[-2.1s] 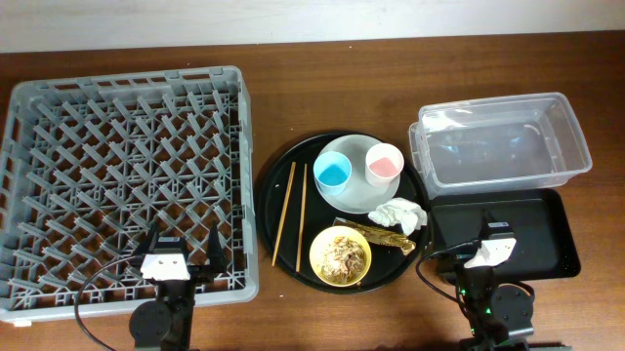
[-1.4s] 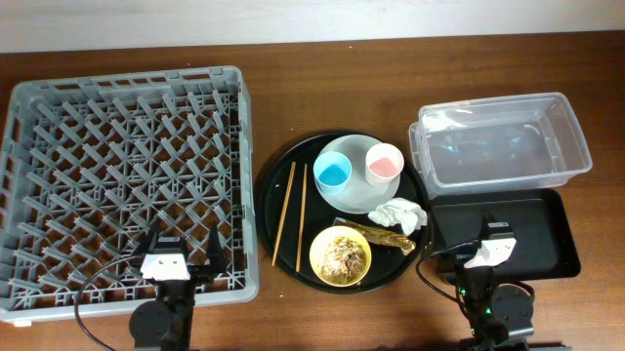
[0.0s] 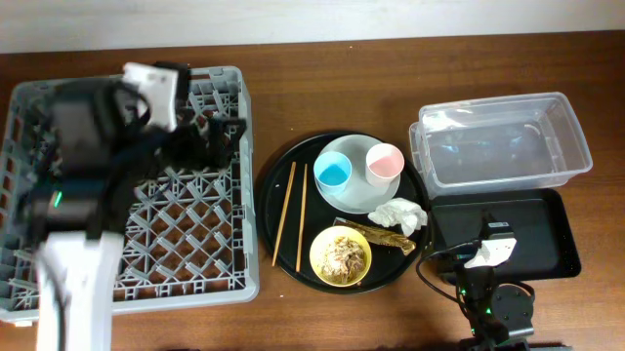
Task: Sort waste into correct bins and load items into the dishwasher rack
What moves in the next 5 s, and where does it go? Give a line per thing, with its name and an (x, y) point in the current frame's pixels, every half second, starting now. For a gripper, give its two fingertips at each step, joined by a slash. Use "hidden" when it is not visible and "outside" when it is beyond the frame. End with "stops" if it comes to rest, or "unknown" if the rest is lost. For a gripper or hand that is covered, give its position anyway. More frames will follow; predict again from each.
wooden chopstick: (283, 214) (283, 214) (283, 214) (286, 214) (280, 199) (224, 168) (219, 163) (226, 171) (229, 175) stops
robot's left gripper: (197, 113)/(245, 121) (282, 180)/(301, 183) (282, 197)/(301, 202) (284, 207)/(294, 209) (284, 203)/(284, 203) (209, 142)/(209, 142) (220, 152)/(220, 152) (216, 147)/(230, 146) (297, 199)/(308, 201) (298, 211)/(309, 213) (296, 212)/(306, 213)

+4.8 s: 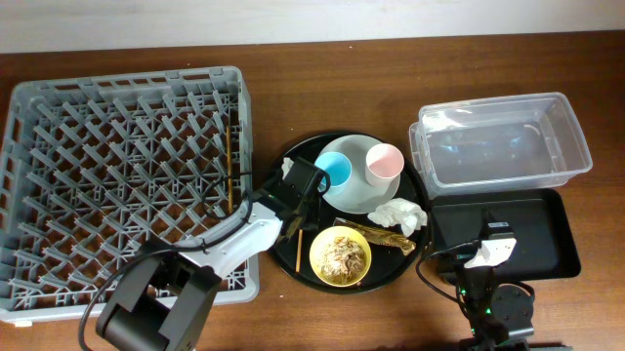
wooden chopstick: (302, 217) (299, 217) (245, 180) (231, 175) (230, 181) stops
yellow bowl: (340, 256) (340, 256) (340, 256) (340, 256) (340, 256) (340, 256) (340, 256) (340, 256) (358, 247) (405, 222) (479, 206)
food scraps: (342, 259) (342, 259) (342, 259) (342, 259) (342, 259) (342, 259) (342, 259) (342, 259) (360, 250) (407, 226) (481, 210)
robot's left gripper: (295, 210)/(305, 211) (303, 211)/(303, 211) (251, 159)/(251, 159) (227, 166)/(227, 166) (227, 169)/(235, 168) (214, 162)/(242, 159) (158, 148)/(219, 141) (149, 161)/(210, 153) (149, 163)/(210, 155) stops
robot's right gripper: (433, 214)/(481, 211) (433, 214)/(481, 211) (433, 214)/(481, 211) (433, 214)/(481, 211) (446, 211)/(502, 204) (422, 220)/(460, 210) (327, 256)/(360, 240) (306, 267)/(326, 256) (311, 269)/(317, 265) (325, 252)/(325, 252) (454, 196)/(454, 196)

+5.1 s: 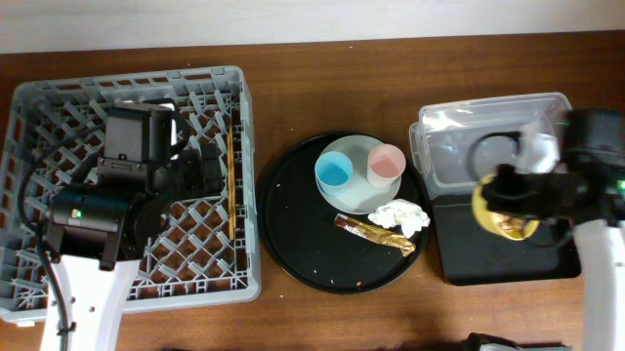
yellow bowl: (505, 206) (510, 212) (514, 216) (518, 211) (494, 199) (445, 193) (367, 224) (319, 242) stops
food scraps: (508, 211) (508, 236) (508, 255) (508, 252) stops
robot's right gripper: (482, 193)/(483, 193) (508, 206)/(508, 206) (525, 209)/(525, 209) (530, 205)/(530, 205) (530, 202)/(530, 202) (405, 201)/(405, 200) (301, 251)/(301, 251) (321, 245)/(349, 221) (371, 245)/(389, 232) (378, 245)/(378, 245) (371, 241)/(389, 226)

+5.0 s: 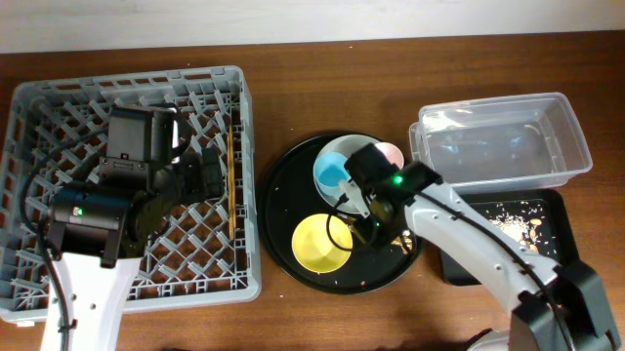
gold foil wrapper: (376, 232) (376, 234) (376, 234) (387, 213) (422, 185) (463, 156) (470, 152) (470, 152) (466, 154) stops
crumpled white napkin: hidden (399, 214) (399, 214) (399, 214) (399, 214) (399, 214) (399, 214) (399, 216) hidden (485, 163) hidden
robot's right gripper: (371, 241)/(389, 226) (369, 246)/(387, 231) (374, 239)/(382, 233) (378, 217)/(378, 216) (481, 134)/(486, 136) (440, 157)/(478, 165) (381, 205)/(426, 197) (378, 222)/(404, 215) (433, 155)/(433, 155) (473, 130)/(514, 147) (350, 163)/(369, 153)

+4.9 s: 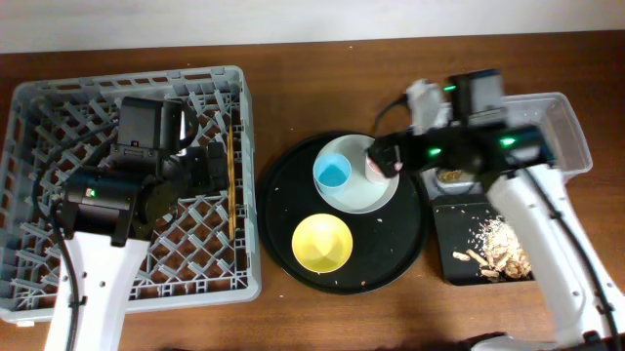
blue cup: (332, 173) hidden hidden hidden (341, 128) (293, 163) (285, 159) (273, 145) (202, 127) (178, 133) (187, 137)
robot's left gripper: (159, 169)/(218, 161) (155, 168)/(213, 155) (154, 168)/(213, 155) (172, 156)/(229, 148) (262, 135)/(279, 175) (272, 141)/(280, 187) (276, 151)/(276, 191) (275, 153)/(277, 182) (181, 143)/(209, 142) (161, 145)/(188, 136) (164, 148)/(197, 137)
robot's right gripper: (369, 153)/(407, 142) (315, 185)/(334, 171) (313, 189)/(323, 181) (316, 164)/(317, 164) (348, 143)/(348, 142) (313, 180)/(313, 180) (303, 171)/(303, 170) (304, 173)/(303, 159) (381, 126)/(389, 117) (415, 127)/(430, 123) (417, 130)/(433, 125)

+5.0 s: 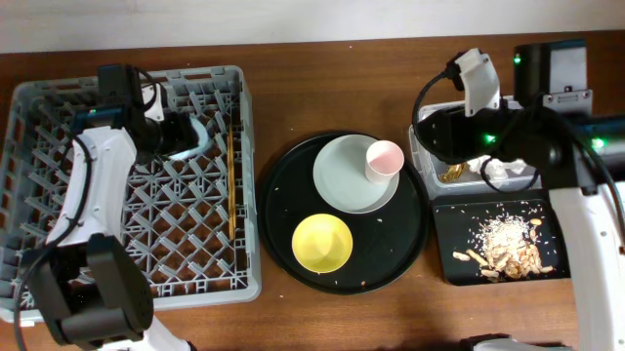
blue cup: (187, 137) (195, 138) stops
pink cup: (384, 162) (384, 162) (384, 162) (374, 154) (346, 140) (312, 133) (295, 144) (269, 129) (189, 165) (173, 176) (186, 185)
robot's left gripper: (164, 148)/(197, 137) (163, 144)/(202, 130) (153, 154)/(196, 139) (154, 156)/(196, 141) (231, 141)/(249, 142) (282, 142)/(280, 159) (299, 147)/(294, 165) (267, 137)/(269, 148) (160, 185)/(190, 175) (157, 190)/(186, 180) (169, 193)/(198, 184)
robot's right gripper: (417, 130)/(433, 125) (373, 153)/(392, 143) (367, 172)/(377, 167) (372, 173)/(372, 173) (340, 123)/(340, 123) (322, 145)/(322, 145) (306, 160)/(306, 160) (319, 151)/(326, 138) (392, 144)/(407, 137) (391, 163)/(406, 158) (391, 171)/(406, 166)

